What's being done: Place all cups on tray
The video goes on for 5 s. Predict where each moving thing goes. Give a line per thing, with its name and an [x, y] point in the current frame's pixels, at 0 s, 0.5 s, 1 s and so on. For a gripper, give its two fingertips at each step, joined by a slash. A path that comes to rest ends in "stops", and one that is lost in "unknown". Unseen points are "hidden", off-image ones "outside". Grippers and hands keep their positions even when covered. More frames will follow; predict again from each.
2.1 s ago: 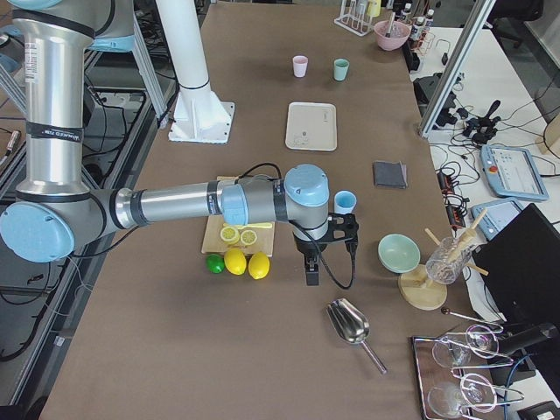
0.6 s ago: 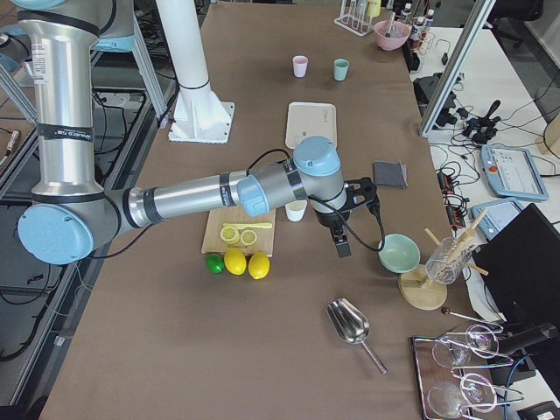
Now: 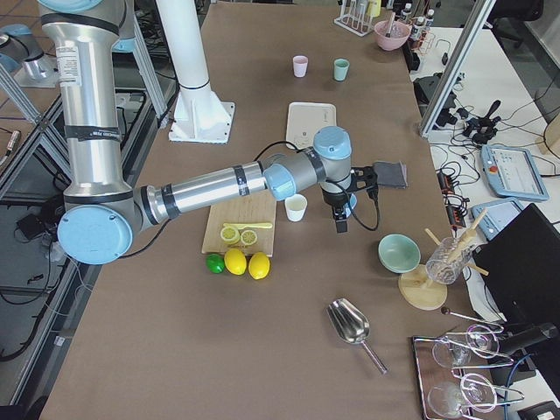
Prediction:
green cup: [341, 69] [341, 69] [341, 69] [341, 70] [341, 70] [337, 78] [331, 90] [328, 98] [328, 101] stops
robot's left gripper: outside/[340, 5] [346, 32]/[344, 39] [345, 52]/[343, 58] [340, 61]/[338, 66] [340, 65]/[340, 65] [343, 67]/[343, 67] [332, 84]/[332, 84] [327, 95]/[327, 95] [327, 92]/[327, 96] [337, 65]/[335, 74] [338, 57]/[336, 66]
robot's right gripper: [336, 204]/[341, 229] [337, 188]/[341, 211] [336, 187]/[340, 209] [336, 188]/[340, 210] [336, 189]/[339, 211] [335, 191]/[339, 213] [334, 195]/[337, 218] [336, 200]/[339, 222] [338, 203]/[341, 226] [345, 200]/[348, 222] [345, 201]/[347, 219]

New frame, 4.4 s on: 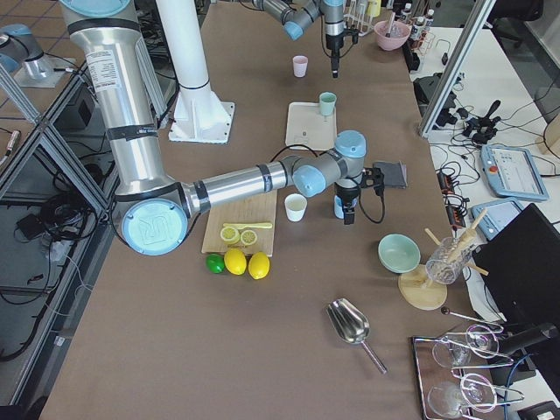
blue cup: [345, 205] [345, 205] [343, 197] [339, 170] [335, 143] [332, 135] [330, 134] [328, 132] [327, 132] [327, 132] hidden
robot's left gripper: [336, 69]/[335, 77] [338, 57]/[336, 66] [338, 56]/[336, 65] [338, 57]/[335, 66] [338, 47]/[335, 56] [332, 38]/[329, 46] [329, 36]/[325, 44] [315, 35]/[312, 43] [301, 48]/[297, 56] [300, 56]/[297, 63] [299, 62]/[299, 63]
robot's right gripper: [343, 201]/[347, 222] [345, 200]/[348, 218] [343, 207]/[344, 218] [345, 191]/[345, 192] [337, 151]/[337, 152] [324, 134]/[324, 135] [328, 129]/[327, 136] [337, 118]/[333, 134] [342, 121]/[340, 138] [343, 130]/[343, 149] [334, 147]/[336, 166]

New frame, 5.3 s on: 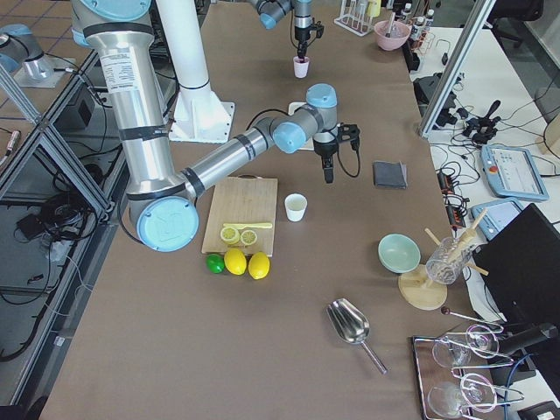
pink cup: [301, 66] [301, 79] [302, 92] [302, 103] [302, 103] [302, 103] [302, 103] hidden hidden [302, 103] [302, 103]
white cup: [296, 207] [296, 207] [296, 207] [296, 207] [296, 206] [296, 205] [298, 193] [306, 150] [305, 139] [303, 134] [302, 132]
robot's left gripper: [302, 64]/[302, 64] [300, 78]/[300, 78] [300, 94]/[300, 94] [305, 93]/[304, 96] [320, 68]/[320, 77] [330, 57]/[329, 65] [330, 56]/[329, 65] [331, 53]/[329, 62] [332, 52]/[330, 61] [332, 51]/[330, 60] [335, 39]/[333, 48]
robot's right gripper: [326, 164]/[328, 183] [310, 185]/[312, 206] [308, 186]/[309, 208] [305, 190]/[306, 212] [298, 197]/[298, 217] [294, 206]/[294, 223] [300, 198]/[300, 199] [307, 154]/[307, 154] [301, 131]/[300, 132] [310, 125]/[307, 133] [323, 132]/[321, 149]

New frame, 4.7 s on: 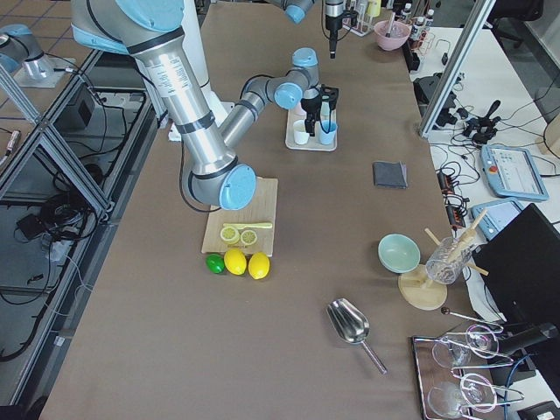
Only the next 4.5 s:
robot's left gripper: [333, 48]/[332, 57] [335, 26]/[332, 36] outside/[329, 4] outside outside outside outside outside outside outside
robot's right gripper: [316, 122]/[313, 135] [324, 151]/[326, 169] [321, 215]/[329, 240] [295, 272]/[300, 302] [292, 284]/[294, 316] stops

